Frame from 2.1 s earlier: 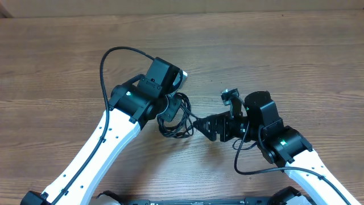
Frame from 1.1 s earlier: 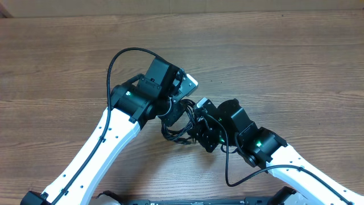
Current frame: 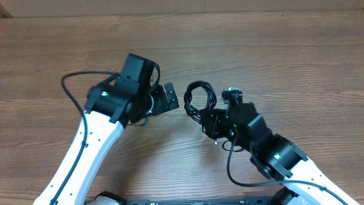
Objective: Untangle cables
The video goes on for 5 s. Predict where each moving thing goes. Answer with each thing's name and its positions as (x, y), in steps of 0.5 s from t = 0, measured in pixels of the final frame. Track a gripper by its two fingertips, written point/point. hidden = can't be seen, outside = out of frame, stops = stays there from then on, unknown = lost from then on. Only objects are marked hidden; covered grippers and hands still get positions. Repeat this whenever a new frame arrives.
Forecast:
long coiled black cable: (201, 105) (206, 105) (197, 111) (190, 117) (195, 117) (197, 117) (198, 117) (199, 117) (205, 136) (205, 143) (205, 142)
short black cable: (202, 108) (207, 109) (198, 115) (191, 120) (196, 121) (197, 120) (197, 120) (198, 120) (206, 140) (207, 146) (205, 142)
robot's left gripper: (150, 111)/(177, 99) (191, 110)/(208, 98) (190, 118)/(191, 117) (177, 112)/(178, 112) (188, 119)/(189, 119) (196, 124)/(197, 124) (192, 124)/(193, 124) (193, 130)/(193, 130) (199, 147)/(199, 148) (200, 156)/(200, 157) (200, 159)/(200, 160)
robot's right gripper: (203, 112)/(203, 112) (200, 113)/(200, 113) (198, 116)/(198, 116) (194, 129)/(194, 129) (192, 128)/(192, 128) (195, 110)/(195, 110) (189, 112)/(212, 118) (213, 132)/(236, 121) (205, 126)/(230, 106) (194, 120)/(217, 101) (210, 100)/(232, 91)

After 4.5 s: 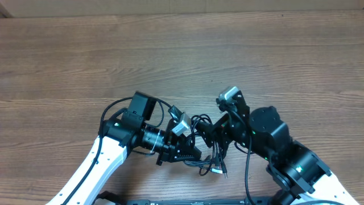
long coiled black cable: (205, 143) (205, 142) (205, 142) (177, 130) (183, 129) (182, 130) (181, 131) (183, 133) (185, 134) stops
short black cable: (207, 146) (205, 142) (204, 137) (176, 124) (182, 123) (182, 123) (182, 124) (185, 123) (188, 122) stops
robot's left gripper: (200, 156)/(200, 157) (200, 159)/(200, 160) (197, 151)/(197, 151) (177, 143)/(177, 143) (180, 141)/(180, 142) (179, 142)/(179, 143) (175, 143)/(175, 143) (164, 134)/(170, 138) (171, 127)/(185, 134) (177, 130)/(185, 135) (181, 133)/(185, 135)
robot's right gripper: (194, 120)/(217, 101) (210, 100)/(232, 91) (238, 89)/(261, 92) (224, 102)/(239, 111) (200, 110)/(213, 122) (197, 111)/(206, 122) (188, 119)/(193, 123) (193, 122)/(193, 122) stops

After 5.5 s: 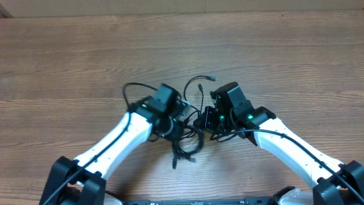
long coiled black cable: (189, 136) (184, 120) (184, 121) (191, 114) (187, 119) (185, 121) (186, 121) (186, 122) (187, 122) (193, 119) (191, 113)
short black cable: (192, 122) (192, 116) (189, 113) (193, 107) (187, 111) (184, 113) (184, 113) (185, 114) (184, 114) (184, 114) (178, 111)
robot's left gripper: (179, 133)/(179, 133) (172, 114)/(172, 114) (185, 109)/(185, 109) (190, 97)/(191, 97) (167, 120)/(183, 114) (156, 120)/(172, 115) (156, 120)/(173, 116) (155, 111)/(176, 107) (155, 104)/(180, 100) (171, 109)/(184, 103) (180, 110)/(180, 110)
robot's right gripper: (196, 124)/(196, 124) (201, 123)/(201, 123) (188, 117)/(188, 117) (189, 115)/(191, 116) (190, 114)/(196, 116) (197, 121)/(212, 125) (197, 117)/(211, 116) (204, 119)/(204, 119) (199, 110)/(199, 110) (196, 109)/(196, 109) (239, 103)/(240, 103)

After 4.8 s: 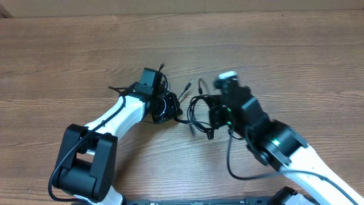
long coiled black cable: (200, 114) (179, 110) (160, 110) (166, 110) (177, 111) (208, 97) (175, 99) (166, 100) (167, 96) stops
short black cable: (187, 114) (166, 106) (153, 101) (160, 100) (172, 100) (183, 105) (157, 101) (158, 99) (166, 94) stops
robot's left gripper: (181, 113)/(182, 112) (150, 88)/(150, 88) (145, 83)/(145, 83) (157, 82)/(158, 82) (181, 84)/(181, 84) (160, 110)/(161, 110) (128, 87)/(129, 86) (164, 78)/(176, 79) (138, 112)/(165, 107) (138, 85)/(165, 87) (141, 82)/(157, 84)
robot's right gripper: (212, 98)/(212, 98) (264, 120)/(264, 120) (219, 100)/(230, 106) (188, 118)/(205, 111) (182, 120)/(191, 115) (230, 66)/(230, 66) (284, 76)/(284, 76) (273, 86)/(287, 98) (267, 91)/(282, 102) stops

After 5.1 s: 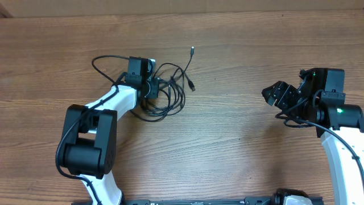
long coiled black cable: (164, 96) (171, 108) (181, 120) (192, 133) (185, 135) (185, 131) (185, 133) (185, 133) (186, 133) (187, 132) (188, 124)
short black cable: (166, 94) (170, 105) (178, 117) (187, 127) (182, 129) (183, 126) (183, 128) (183, 128) (183, 127) (184, 127) (183, 118)
robot's left gripper: (147, 85)/(154, 86) (146, 69)/(146, 69) (178, 98)/(178, 98) (187, 112)/(187, 112) (175, 111)/(175, 111) (167, 103)/(168, 103) (156, 104)/(175, 98) (154, 117)/(172, 107) (158, 134)/(169, 124) (179, 121)/(179, 121) (185, 86)/(185, 86)
robot's right gripper: (264, 93)/(282, 105) (261, 95)/(284, 111) (261, 95)/(284, 111) (261, 95)/(284, 111) (261, 95)/(284, 111) (259, 90)/(281, 105) (255, 97)/(276, 113) (255, 98)/(276, 113) (255, 98)/(276, 114) (249, 109)/(270, 124) (197, 117)/(221, 115)

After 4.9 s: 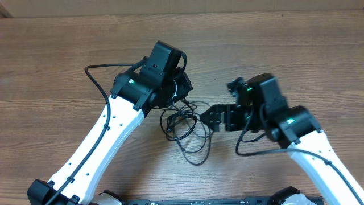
long coiled black cable: (187, 126) (195, 116) (227, 83) (221, 92) (221, 92) (222, 93) (223, 95) stops
short black cable: (182, 120) (187, 110) (184, 84) (162, 102) (162, 101) (162, 101) (164, 97) (169, 95) (196, 85) (247, 37) hidden
robot's left gripper: (185, 88)/(185, 88) (185, 75)/(186, 75) (125, 52)/(125, 52) (94, 53)/(94, 53) (94, 50)/(94, 50) (100, 54)/(100, 54) (112, 59)/(112, 59) (148, 72)/(148, 72) (146, 91)/(166, 81) (143, 103)/(168, 90) (142, 105)/(167, 93)
robot's right gripper: (203, 118)/(226, 117) (185, 101)/(212, 98) (246, 92)/(269, 107) (247, 96)/(271, 107) (194, 110)/(212, 97) (158, 118)/(175, 93) (167, 88)/(167, 88) (172, 101)/(172, 101) (194, 75)/(194, 75) outside outside

